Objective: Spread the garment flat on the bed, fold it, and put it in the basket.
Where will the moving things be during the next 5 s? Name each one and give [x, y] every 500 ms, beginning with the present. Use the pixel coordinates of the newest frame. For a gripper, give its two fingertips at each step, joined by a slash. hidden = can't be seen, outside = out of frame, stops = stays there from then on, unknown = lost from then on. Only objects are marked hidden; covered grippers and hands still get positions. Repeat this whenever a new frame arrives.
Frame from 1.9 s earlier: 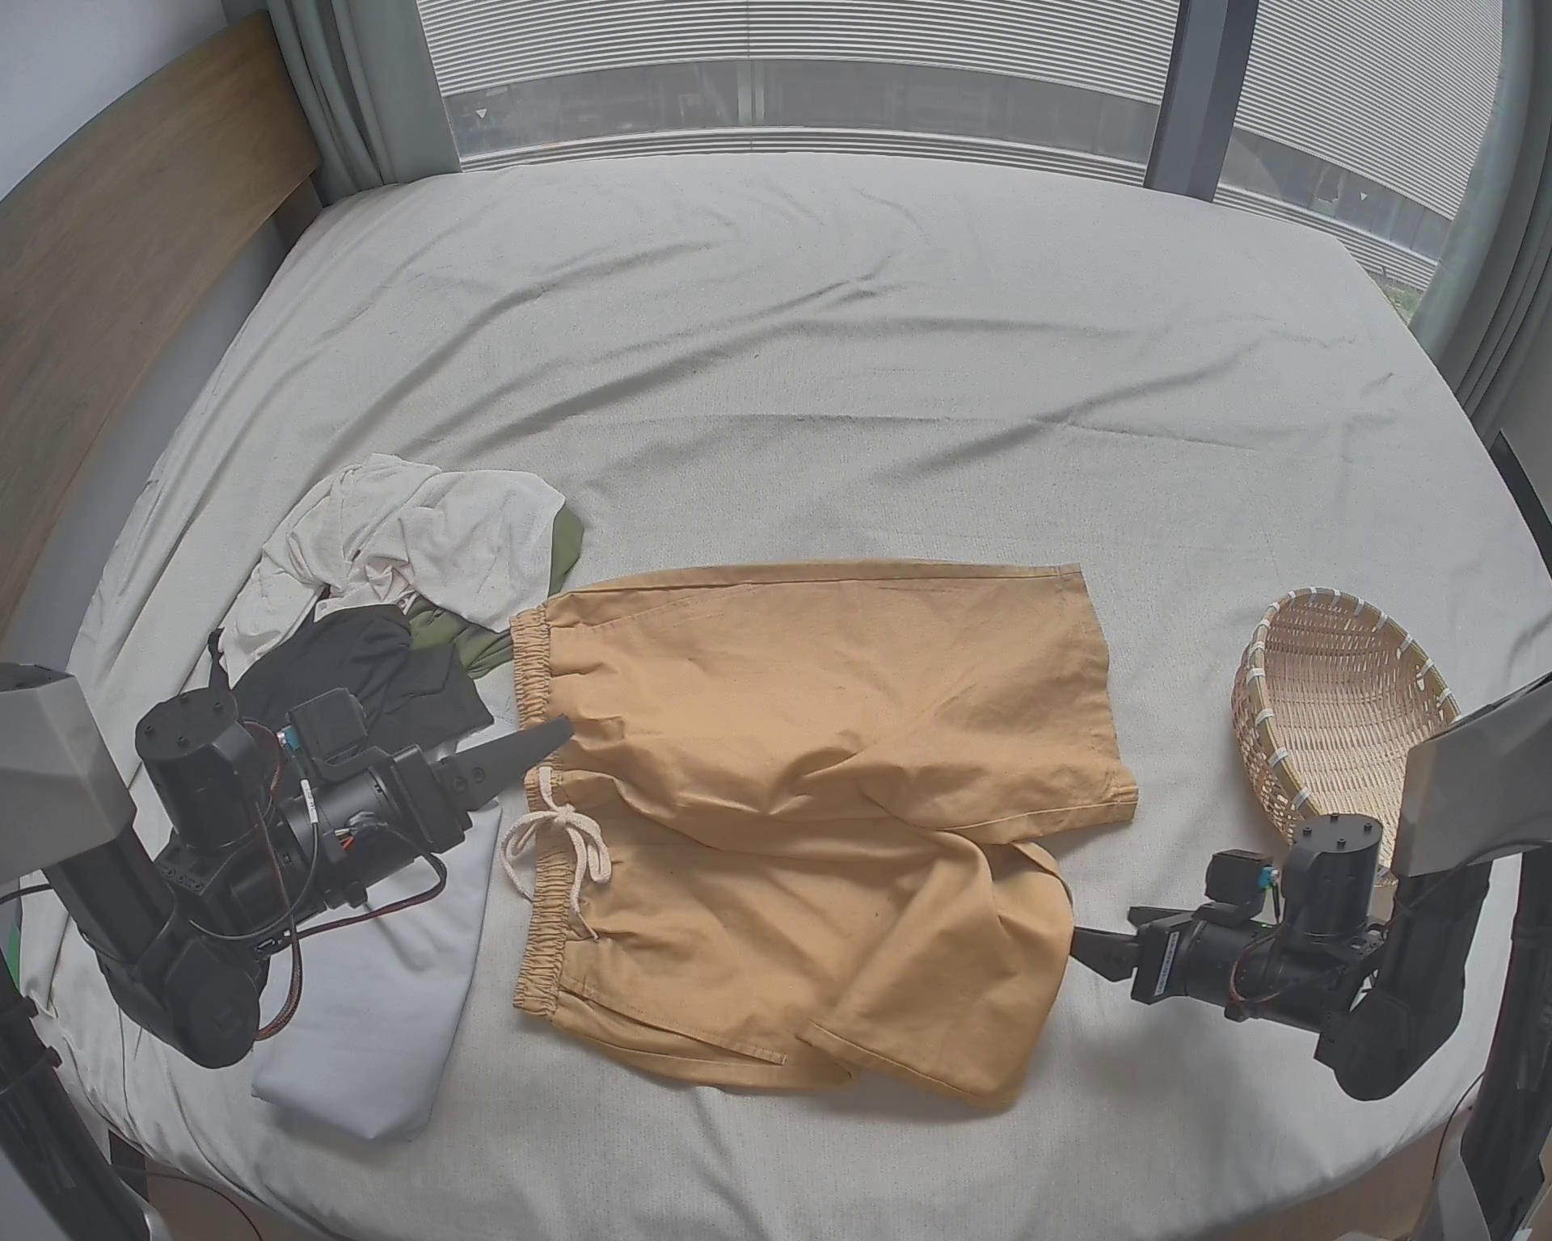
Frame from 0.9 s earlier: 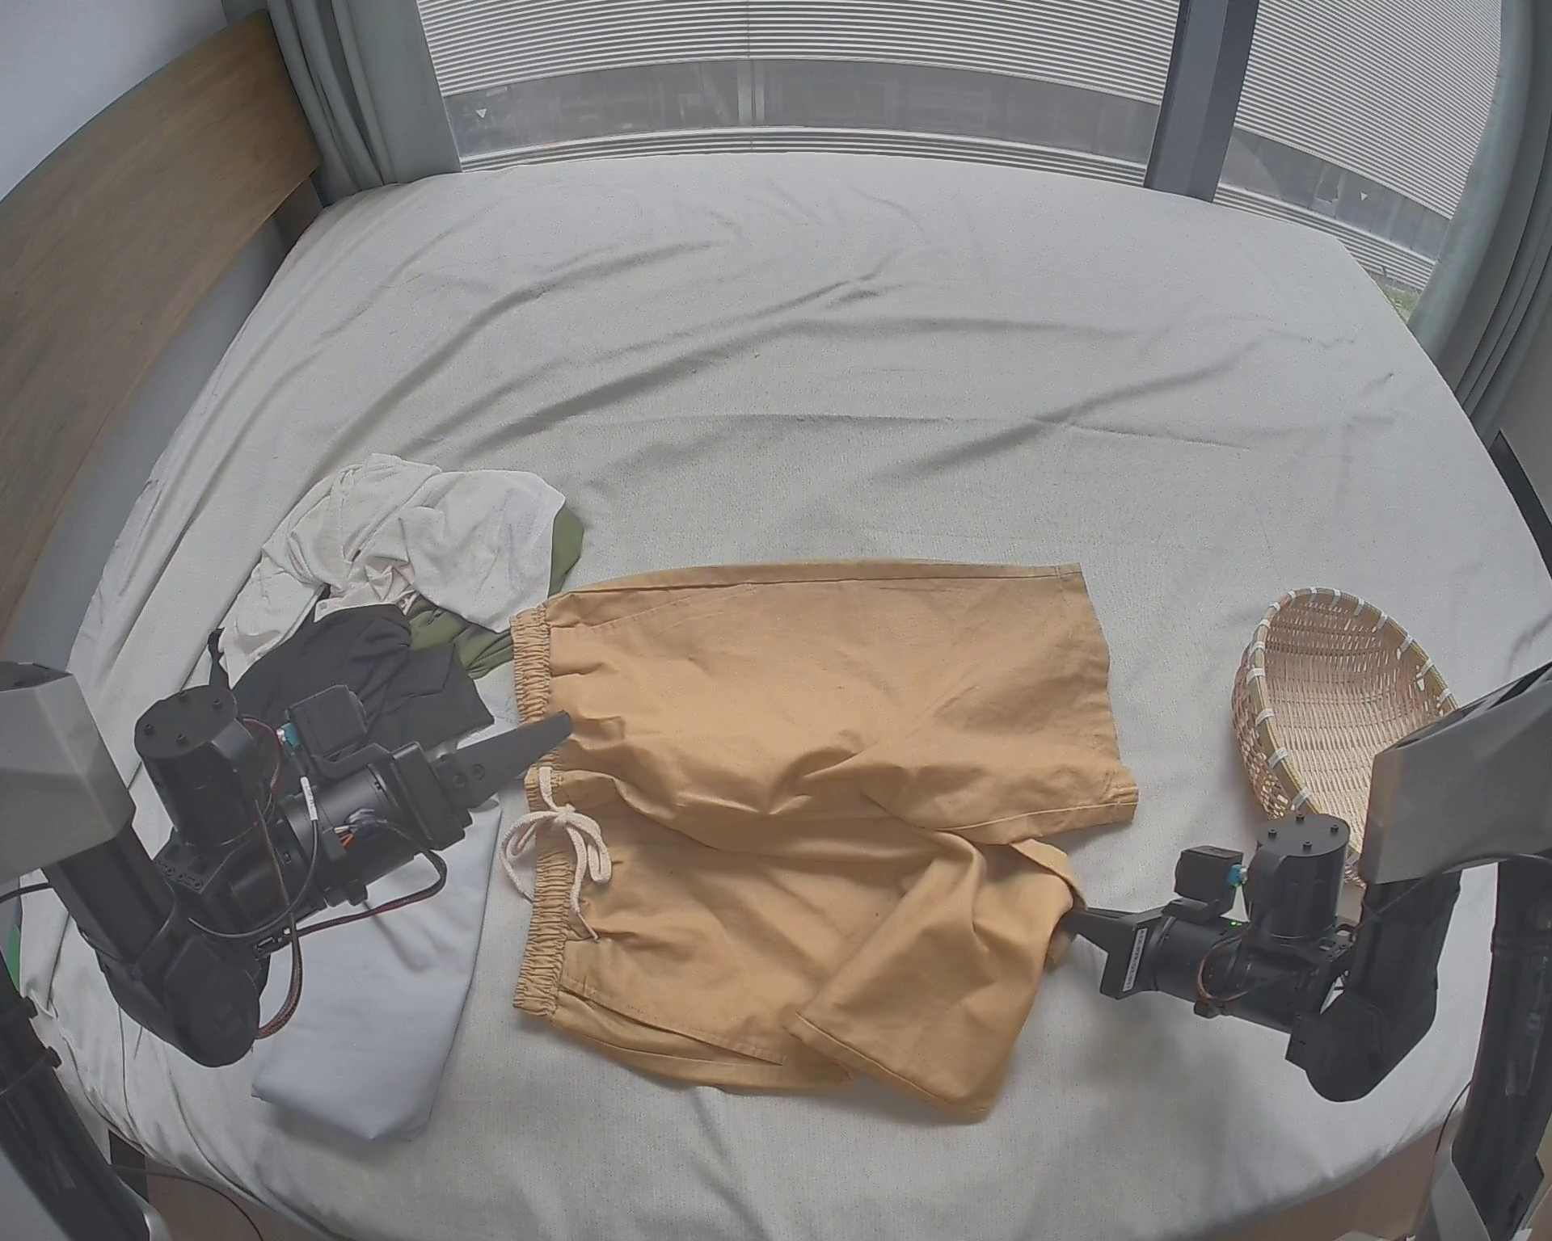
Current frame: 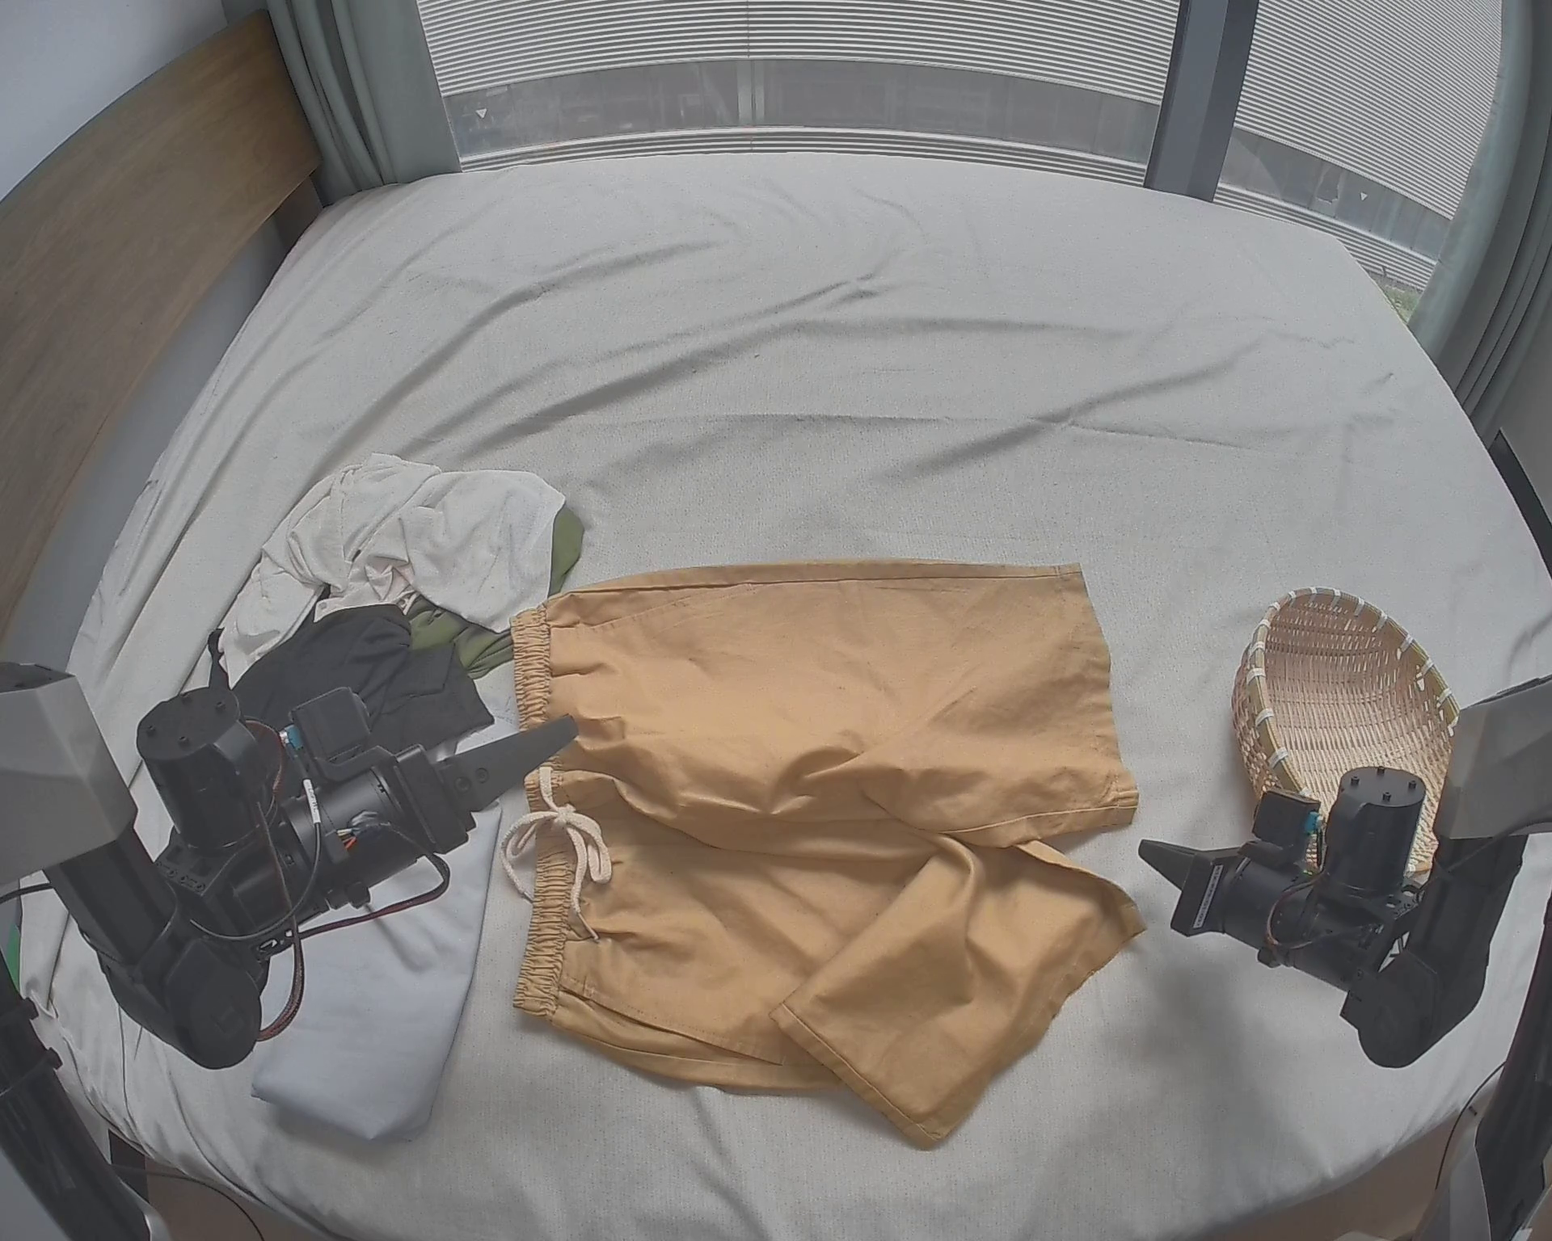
robot's right gripper: [1145, 848]/[1149, 848] [1093, 909]/[1172, 898] [1117, 909]/[1123, 908] [1150, 805]/[1154, 805] [1116, 807]/[1177, 810] [1065, 949]/[1147, 939] [992, 1008]/[1074, 1004] [974, 1020]/[1055, 1024] [1018, 982]/[1089, 996] [1051, 975]/[1125, 992] [1015, 954]/[1091, 972]

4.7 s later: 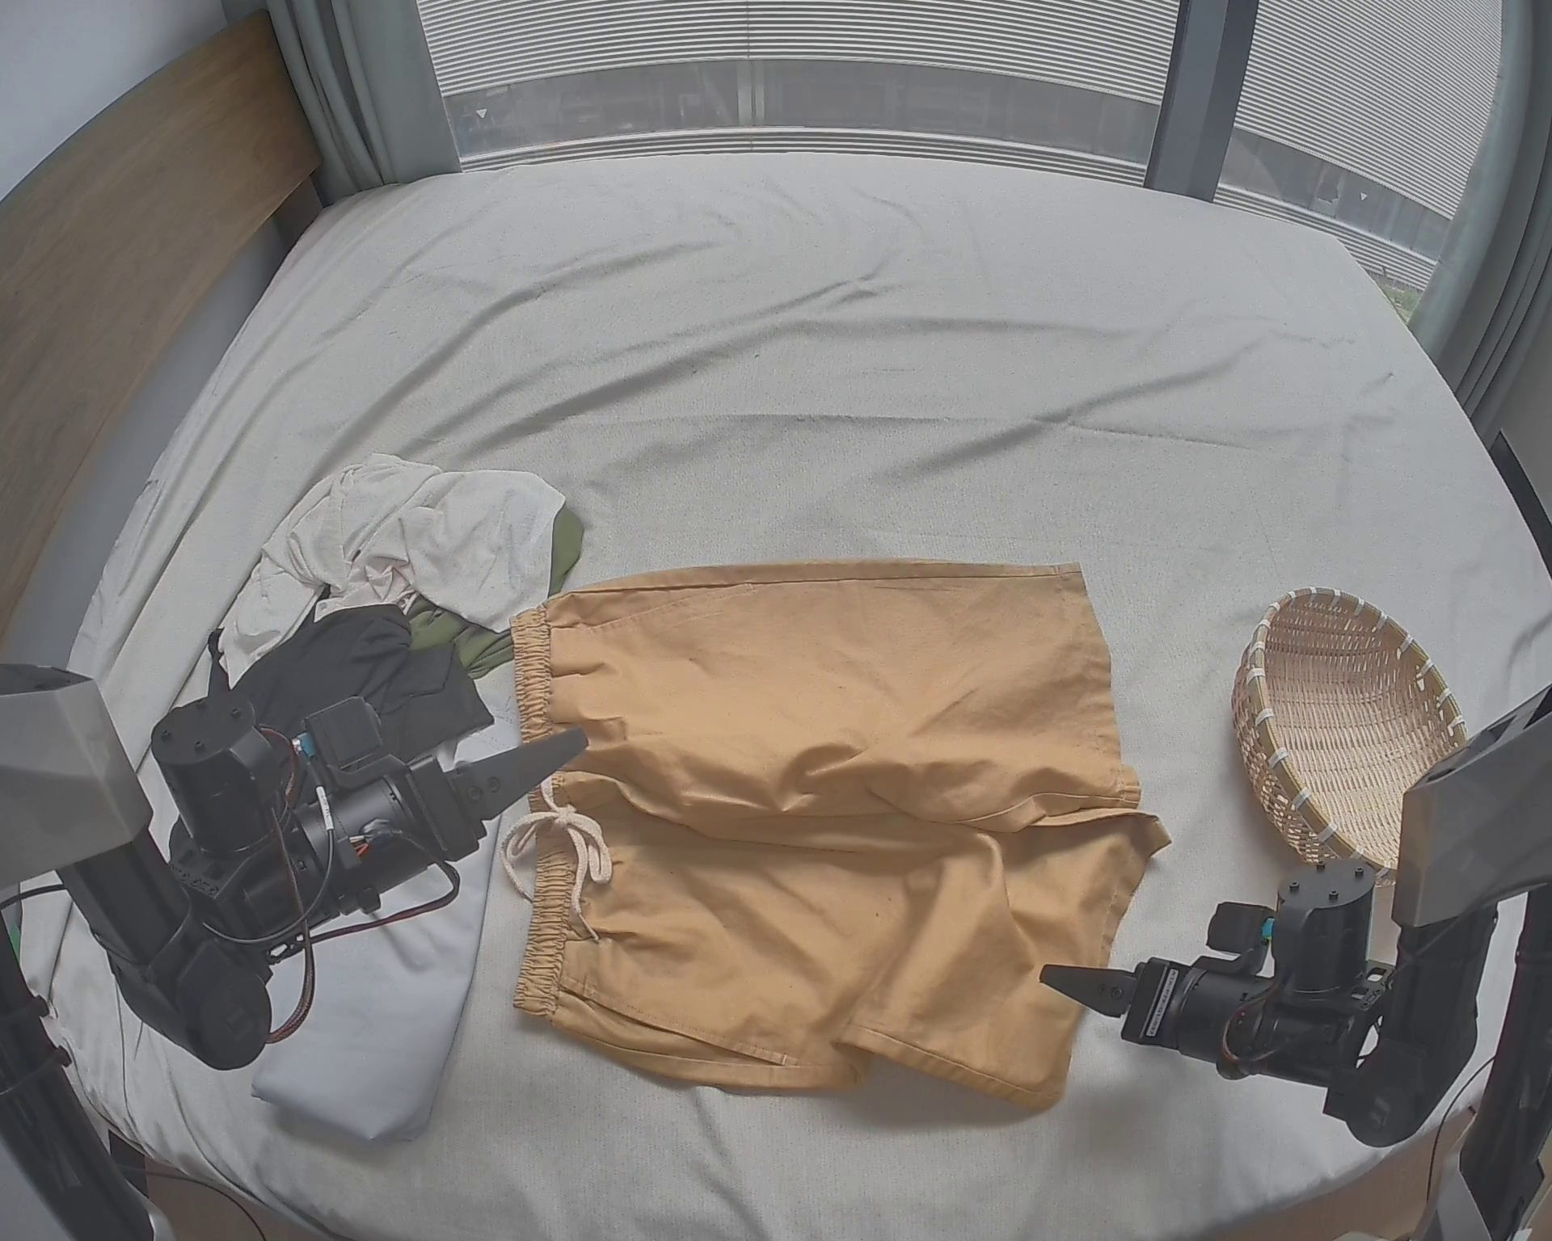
robot's left gripper: [520, 753]/[578, 737] [518, 748]/[576, 732] [519, 748]/[576, 732] [520, 750]/[577, 734] [522, 757]/[580, 741] [526, 766]/[586, 754] [526, 765]/[586, 753] [520, 798]/[582, 789] [499, 858]/[562, 850] stops
robot's right gripper: [1046, 965]/[1121, 983] [1013, 948]/[1088, 967] [1068, 895]/[1130, 927] [1108, 899]/[1170, 930] [1018, 1031]/[1098, 1040] [985, 1093]/[1073, 1092] [1036, 1093]/[1042, 1093] [1076, 1036]/[1081, 1037] [1113, 1043]/[1117, 1044] [1054, 1047]/[1139, 1056] [1031, 1039]/[1117, 1048]

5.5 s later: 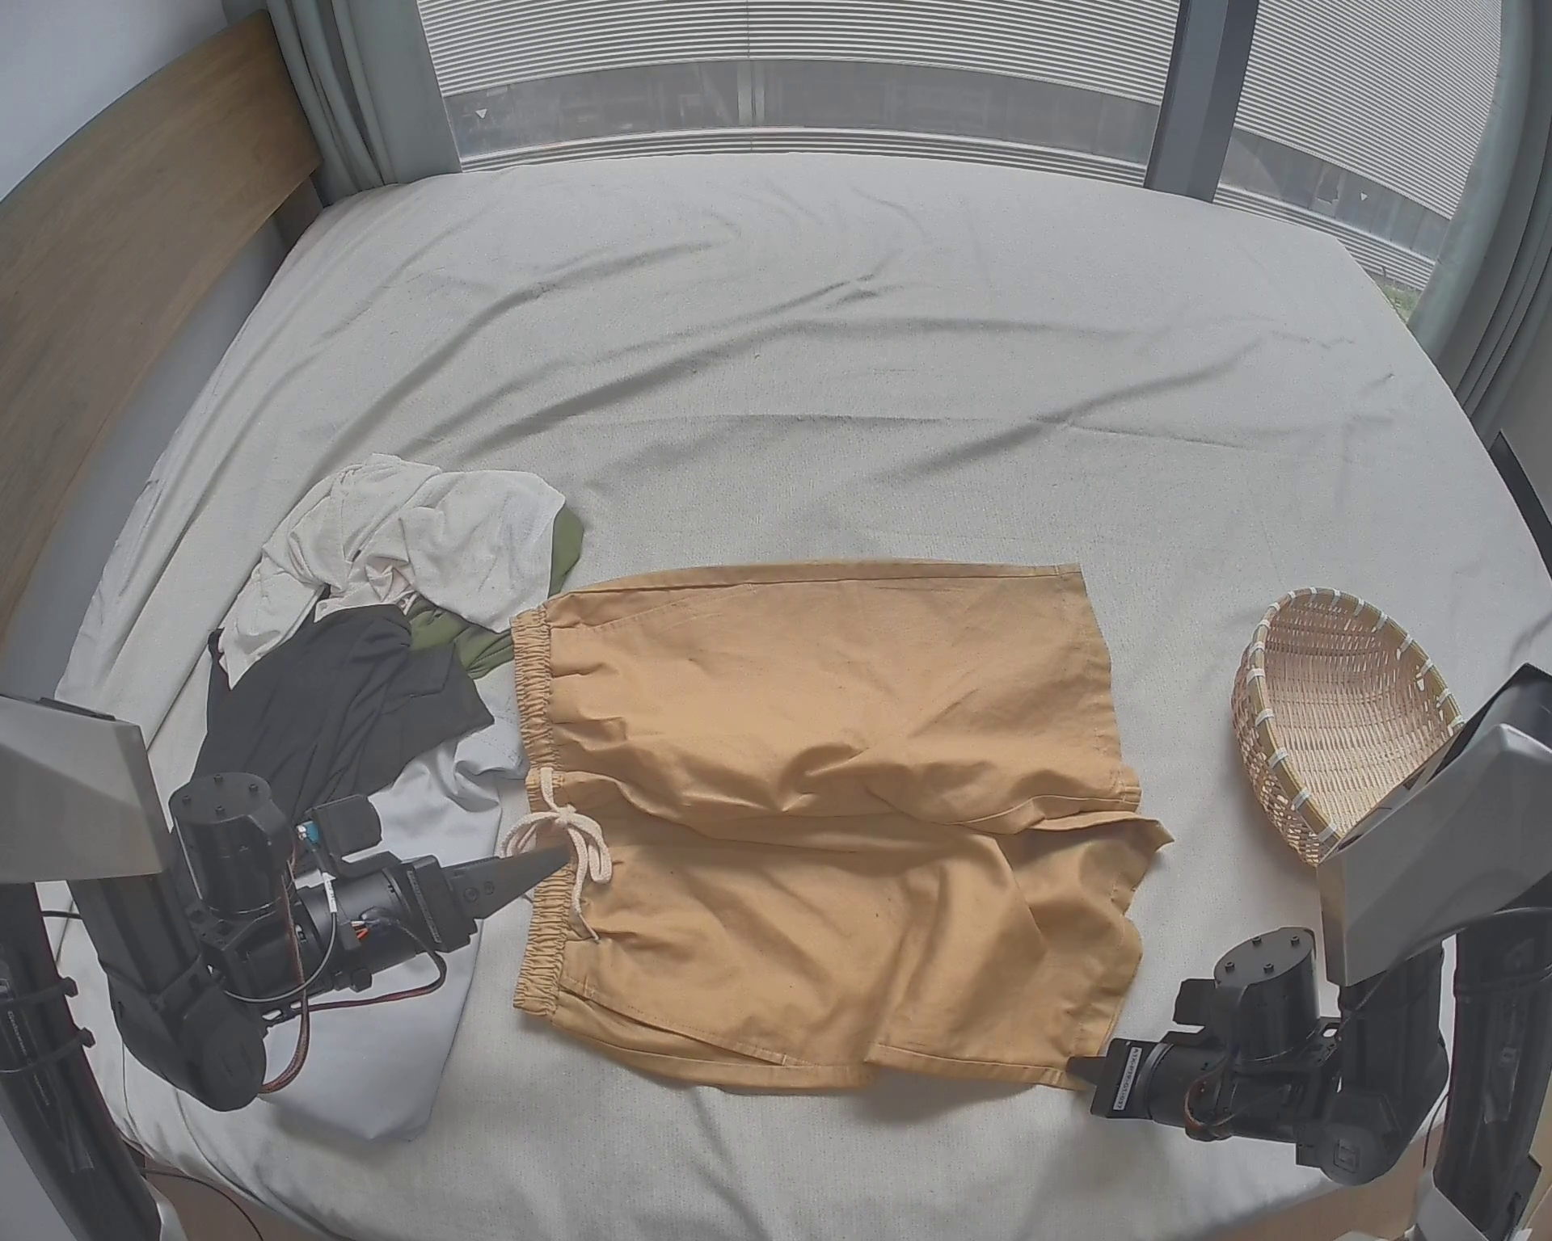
robot's left gripper: [499, 862]/[562, 855] [502, 917]/[568, 914] [504, 991]/[572, 986] [523, 989]/[580, 984] [548, 985]/[553, 984] [520, 1004]/[525, 1004] [502, 1024]/[508, 1025] [495, 1008]/[499, 1009] [491, 966]/[495, 967] [513, 942]/[518, 944] [495, 855]/[498, 854]
robot's right gripper: [1073, 1056]/[1078, 1057] [1104, 1038]/[1109, 1039] [1107, 1029]/[1112, 1030] [1108, 1028]/[1113, 1029] [1123, 1049]/[1128, 1050] [1156, 1069]/[1161, 1069] [1149, 1100]/[1154, 1100] [1157, 1069]/[1162, 1069] [1171, 971]/[1176, 972] [1161, 877]/[1166, 879] [1179, 806]/[1183, 808]

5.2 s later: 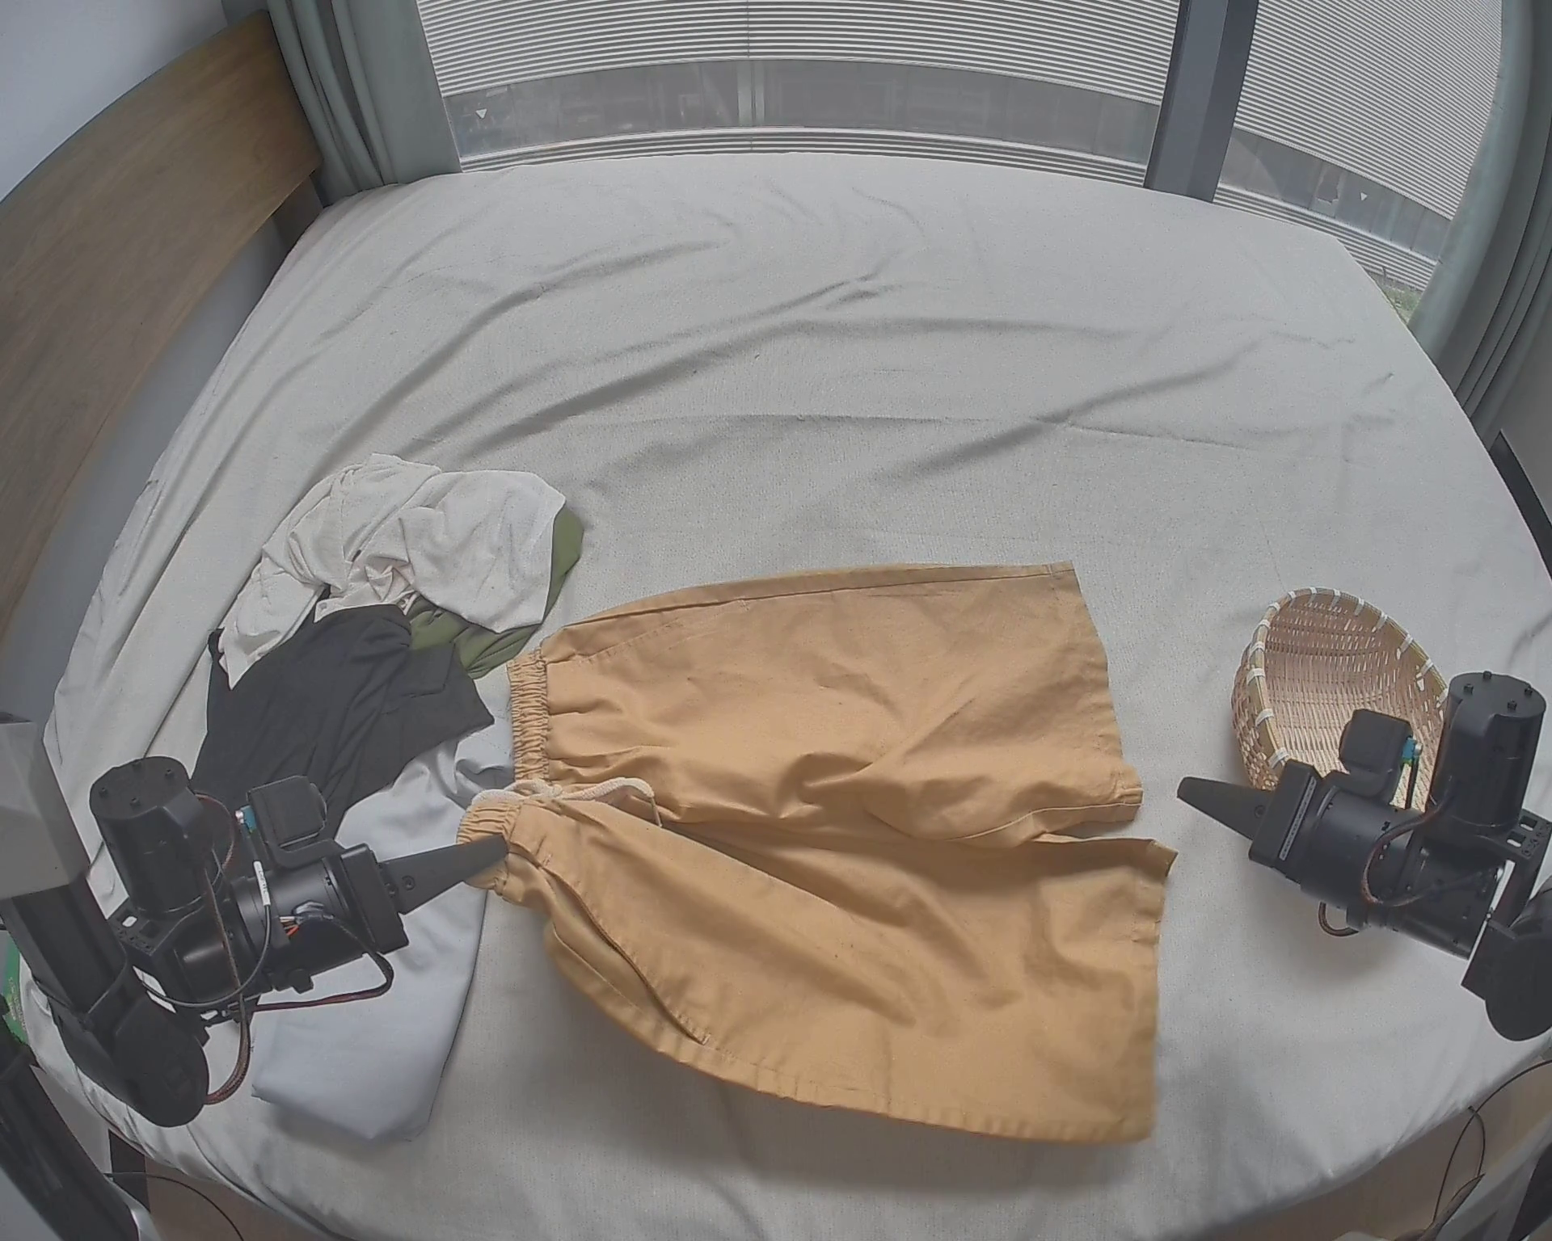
robot's left gripper: [494, 842]/[498, 841] [510, 858]/[514, 857] [517, 867]/[521, 867] [516, 865]/[520, 865] [515, 862]/[518, 862] [514, 862]/[518, 862] [514, 860]/[517, 860] stops
robot's right gripper: [1187, 773]/[1191, 776] [1161, 961]/[1199, 965] [1092, 1118]/[1182, 1102] [1059, 1130]/[1154, 1110] [1083, 1128]/[1104, 1124] [1100, 1106]/[1106, 1105] [1118, 1033]/[1124, 1032] [1141, 940]/[1145, 940] [1119, 1091]/[1158, 1085] [1037, 1141]/[1138, 1118] [1074, 1124]/[1081, 1123]

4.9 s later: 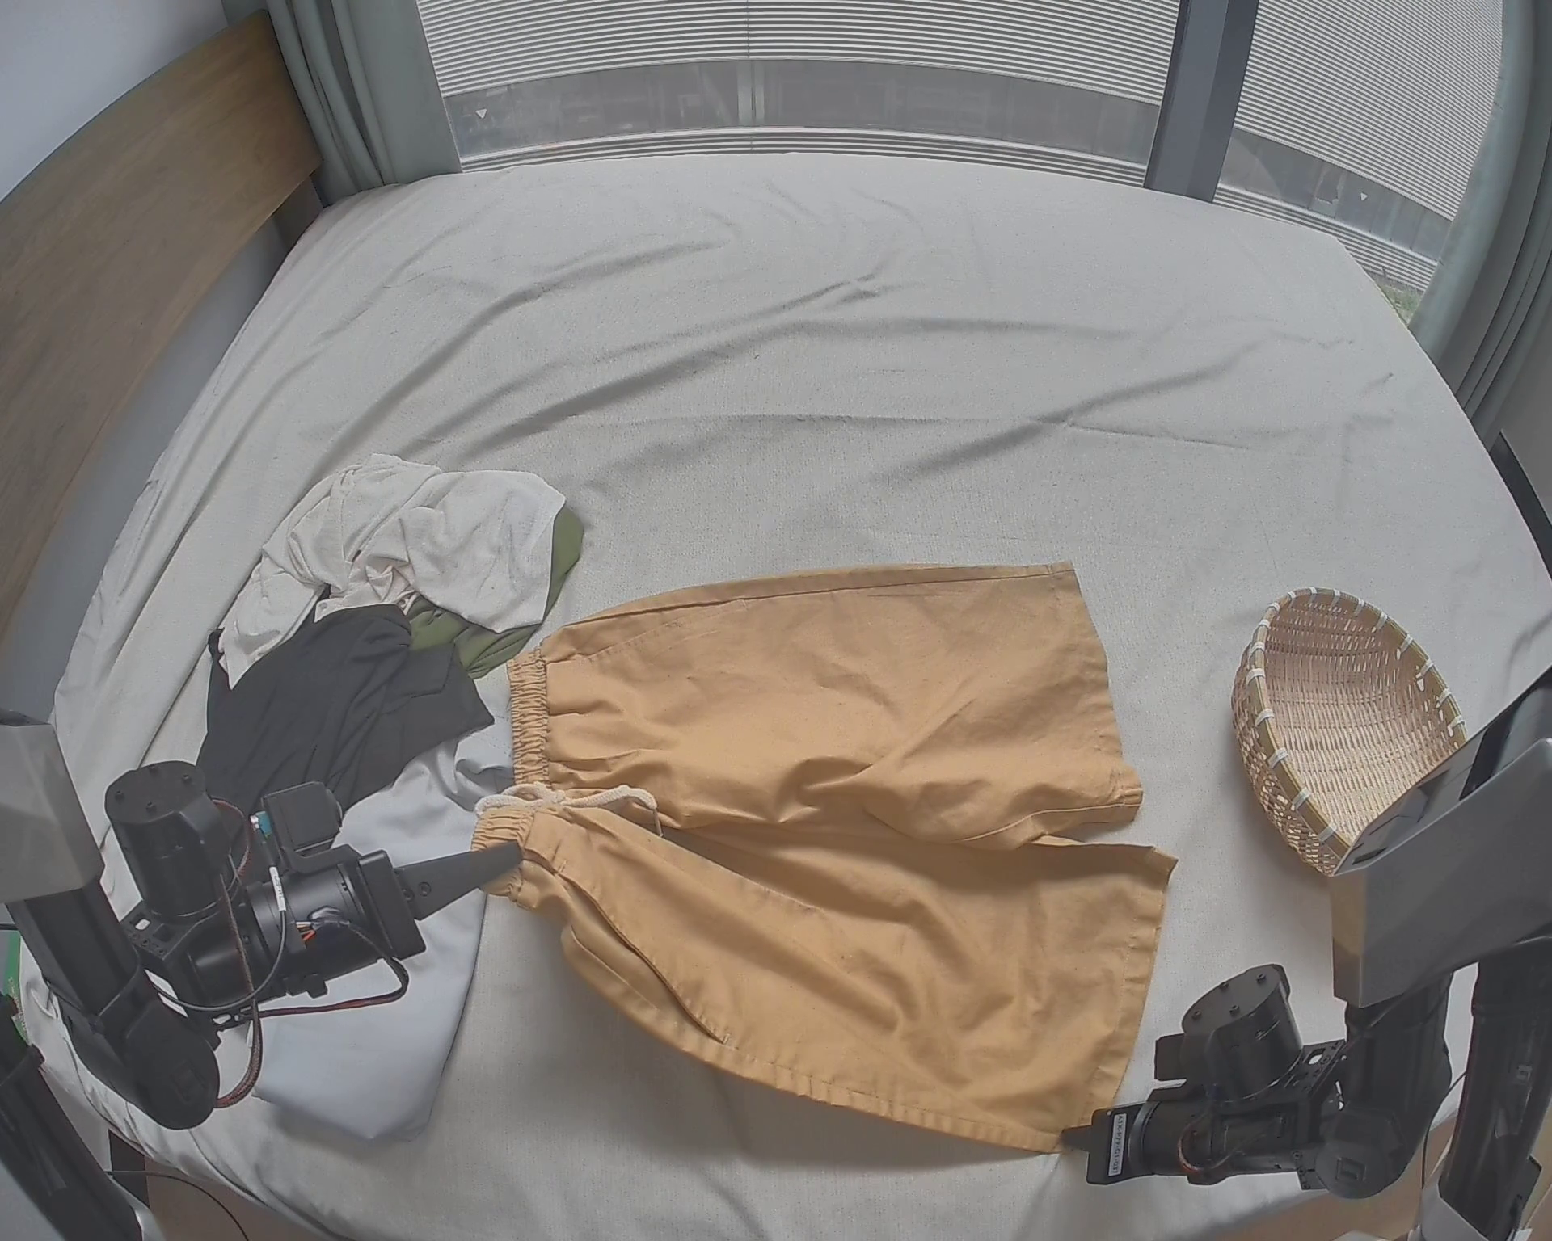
tan drawstring shorts: [841, 844] [838, 830] [826, 804] [818, 778] [820, 761] [821, 744] [823, 728] [825, 714] [827, 703] stops
robot's left gripper: [509, 850]/[513, 850] [509, 850]/[513, 849] [503, 831]/[507, 831] [496, 825]/[500, 825] [489, 820]/[493, 820] [479, 800]/[482, 799] [469, 767]/[472, 765] [467, 760]/[470, 759] [453, 740]/[455, 737] [443, 726]/[445, 723] [467, 756]/[469, 754]
robot's right gripper: [1070, 1127]/[1078, 1126] [1100, 1055]/[1106, 1054] [1167, 922]/[1172, 923] [1168, 791]/[1173, 793] [1148, 716]/[1153, 718] [1152, 650]/[1156, 652] [1160, 605]/[1165, 608] [1178, 557]/[1181, 560] [1193, 527]/[1196, 531] [1212, 492]/[1215, 496] [1196, 537]/[1199, 541]

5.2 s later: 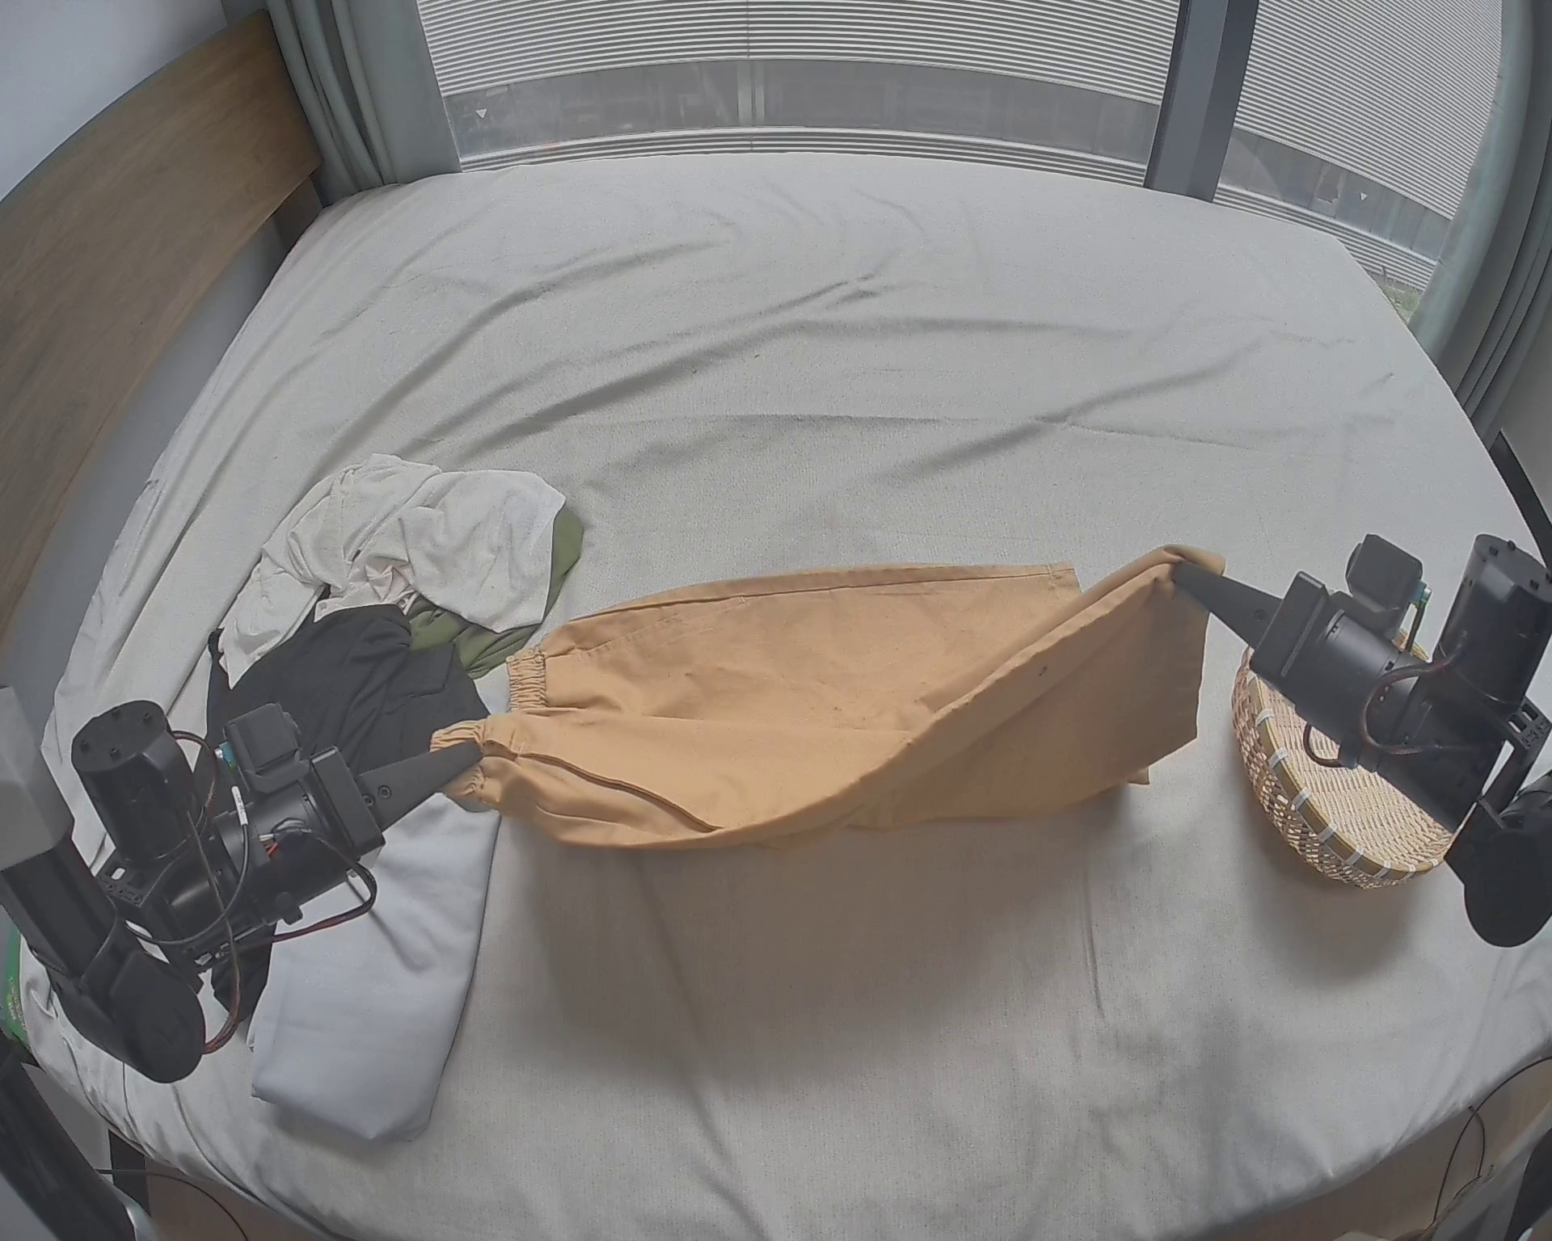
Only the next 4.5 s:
robot's left gripper: [468, 749]/[470, 746] [466, 727]/[468, 722] [461, 692]/[462, 686] [471, 683]/[472, 677] [476, 649]/[476, 642] [469, 672]/[480, 591] [462, 666]/[475, 575] [467, 687]/[494, 618] [455, 737]/[493, 715] [457, 746]/[495, 725]
robot's right gripper: [1179, 570]/[1183, 573] [1182, 576]/[1185, 580] [1167, 587]/[1170, 590] [1152, 551]/[1154, 555] [1127, 532]/[1130, 535] [1099, 515]/[1132, 549] [1100, 573]/[1144, 618] [1065, 695]/[1117, 733] [1059, 761]/[1117, 793] [1021, 834]/[1088, 861]

